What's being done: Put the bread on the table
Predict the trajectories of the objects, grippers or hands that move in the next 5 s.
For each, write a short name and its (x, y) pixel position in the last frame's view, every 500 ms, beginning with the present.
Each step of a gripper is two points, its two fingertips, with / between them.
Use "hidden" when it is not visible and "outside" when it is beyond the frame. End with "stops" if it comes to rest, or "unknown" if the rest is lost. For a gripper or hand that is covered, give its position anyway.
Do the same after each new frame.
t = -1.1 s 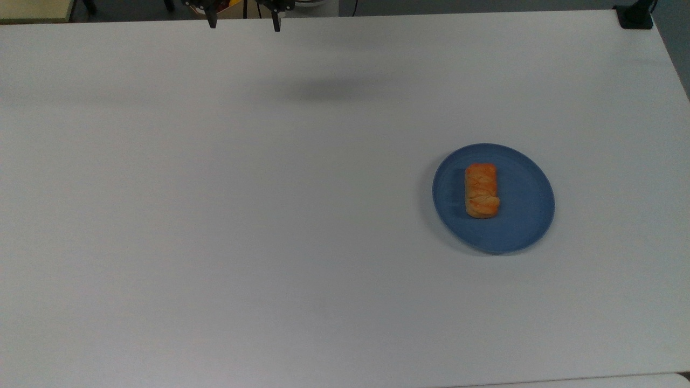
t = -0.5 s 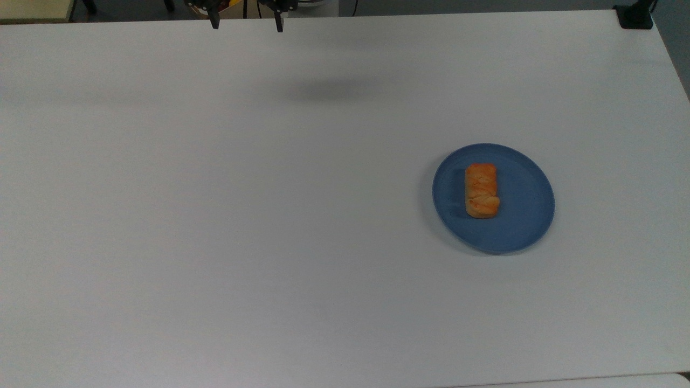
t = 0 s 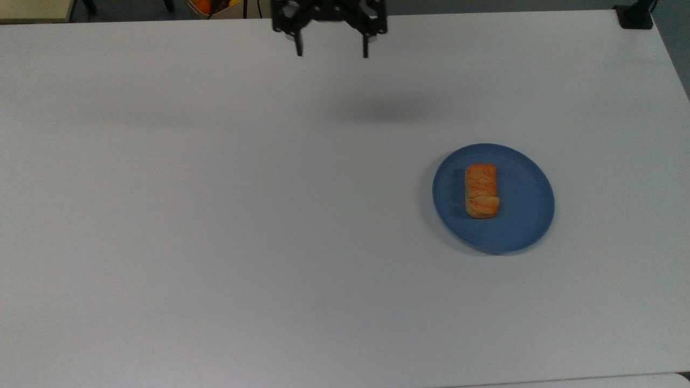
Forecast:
golden bread loaf: (482, 191) (482, 191) (482, 191) (482, 191) (482, 191) (482, 191) (483, 191) (488, 192) (462, 166) (402, 129) (335, 128)
gripper: (301, 54)/(360, 56) (405, 119)/(460, 123) (446, 148)/(497, 150) (453, 172)/(501, 173) (456, 180)/(503, 181) (463, 180)/(506, 180) (471, 184)/(496, 184) (484, 184)/(495, 184) (461, 158)/(471, 159) (398, 122)/(407, 122) (330, 122)/(338, 121)

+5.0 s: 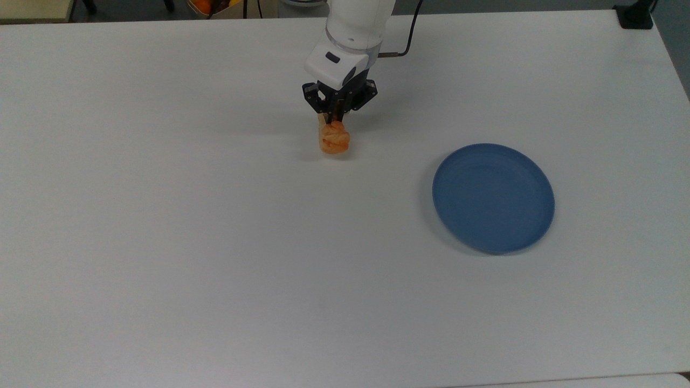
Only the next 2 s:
golden bread loaf: (334, 128) (348, 113) (353, 102) stops
gripper: (330, 122)/(338, 121) (344, 105)/(353, 103) (339, 92)/(372, 87) (297, 89)/(347, 88) (228, 42)/(285, 50)

